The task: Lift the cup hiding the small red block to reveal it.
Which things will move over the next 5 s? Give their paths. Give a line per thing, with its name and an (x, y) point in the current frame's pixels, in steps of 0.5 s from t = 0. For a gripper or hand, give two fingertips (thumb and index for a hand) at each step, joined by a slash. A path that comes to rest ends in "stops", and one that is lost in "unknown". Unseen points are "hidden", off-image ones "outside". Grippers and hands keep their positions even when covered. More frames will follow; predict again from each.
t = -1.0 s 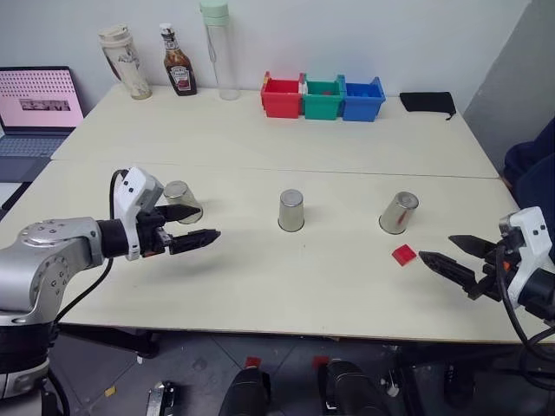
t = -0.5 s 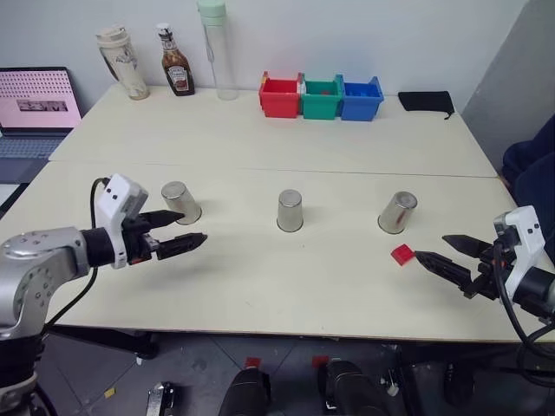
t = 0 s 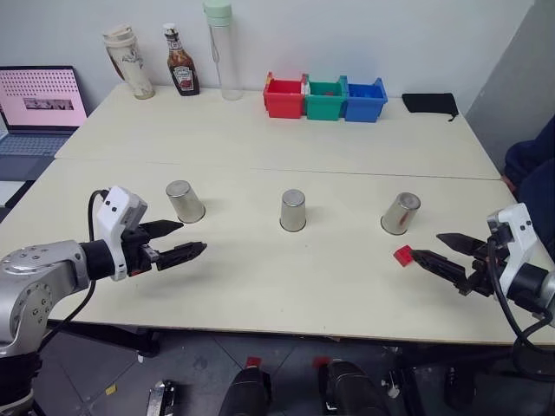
steel cup: (399, 213) (399, 213) (407, 218) (414, 221) (404, 214) (387, 213) (301, 209) (293, 207) stops
steel cup: (291, 211) (291, 211) (291, 211) (291, 211) (291, 211) (308, 211) (390, 211) (403, 211) stops
left gripper: (184, 224)/(207, 245) (190, 217)/(212, 239) (196, 215)/(218, 238) (199, 214)/(220, 237) (200, 213)/(221, 237) (202, 214)/(223, 237) (203, 216)/(224, 240) (202, 219)/(223, 242) (200, 222)/(222, 245) (207, 218)/(230, 241) (244, 210)/(271, 227)
right gripper: (435, 236)/(409, 251) (435, 238)/(409, 253) (435, 237)/(408, 252) (436, 235)/(408, 250) (435, 231)/(407, 245) (432, 232)/(405, 245) (431, 232)/(403, 246) (426, 231)/(399, 246) (410, 231)/(386, 248) (398, 229)/(375, 248) (392, 227)/(366, 248)
hand on the left: outside (509, 180)/(504, 178) (462, 191)/(439, 189) (428, 232)/(395, 225) (415, 225)/(387, 218) (398, 226)/(369, 218) (312, 228)/(287, 218) (355, 209)/(322, 183) (506, 156)/(498, 159) outside outside
hand on the right: outside outside outside outside outside (291, 192)/(276, 208) (388, 197)/(367, 210) (414, 210)/(388, 225) outside outside outside

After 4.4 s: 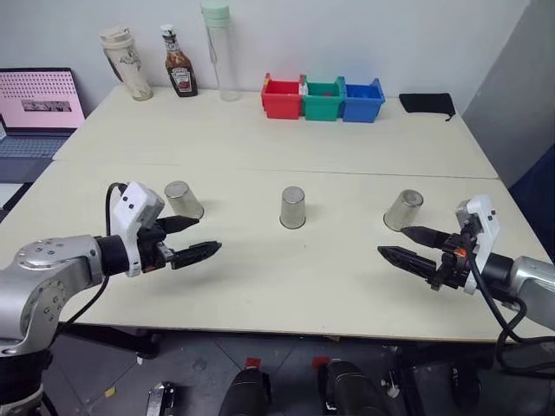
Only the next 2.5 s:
steel cup: (293, 207) (296, 207) (300, 206) (290, 204) (268, 202) (258, 204)
left gripper: (199, 220)/(222, 244) (237, 212)/(262, 230) (274, 204)/(303, 215) (280, 198)/(309, 203) (257, 195)/(285, 196) (247, 197)/(275, 197)
right gripper: (400, 229)/(377, 248) (393, 228)/(368, 248) (387, 227)/(358, 248) (382, 226)/(353, 246) (377, 222)/(349, 242) (376, 219)/(348, 239)

